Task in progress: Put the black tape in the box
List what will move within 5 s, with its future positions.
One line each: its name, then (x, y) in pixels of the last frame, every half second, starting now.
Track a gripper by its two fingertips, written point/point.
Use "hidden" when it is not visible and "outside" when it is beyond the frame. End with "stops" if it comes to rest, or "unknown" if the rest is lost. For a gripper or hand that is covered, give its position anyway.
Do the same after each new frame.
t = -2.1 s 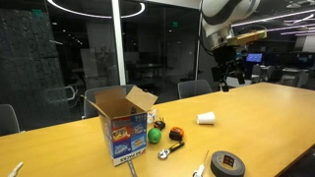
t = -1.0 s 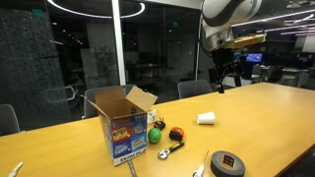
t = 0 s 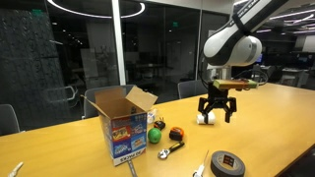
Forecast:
black tape roll: (228, 165) (228, 165) (228, 165) (228, 165) (228, 165) (228, 165) (228, 165) (228, 163) (228, 162) (227, 146) (225, 121)
gripper: (227, 122)/(207, 123) (231, 134)/(210, 134) (227, 142)/(206, 138) (227, 148)/(205, 143) (229, 155)/(208, 150) (227, 157)/(206, 151) (225, 157)/(205, 151) (228, 164)/(208, 158) (221, 162)/(211, 159) (222, 155)/(215, 154) (226, 130)/(219, 130)

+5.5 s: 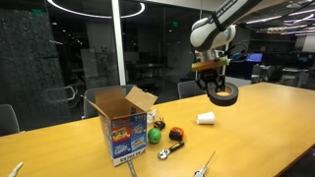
black tape roll: (223, 94) (201, 77) (180, 74) (162, 77) (149, 81) (136, 84) (131, 93) (130, 103) (130, 114) stops
gripper: (216, 96)/(210, 97) (195, 77)/(189, 78) (173, 74)/(167, 74) (154, 81)/(148, 81) (141, 81)/(135, 82) (129, 84)/(123, 84) (124, 95)/(117, 96) (125, 98)/(114, 99) (131, 94)/(113, 96) (155, 63)/(139, 68) (178, 53)/(163, 57)

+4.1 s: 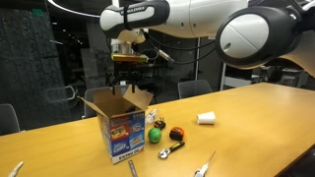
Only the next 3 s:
gripper: (133, 92)/(115, 94) (158, 59)/(143, 63) (180, 54)/(165, 59) (188, 70)/(173, 72) (201, 78)/(185, 80) (222, 88)/(204, 91) (226, 90)/(208, 93)

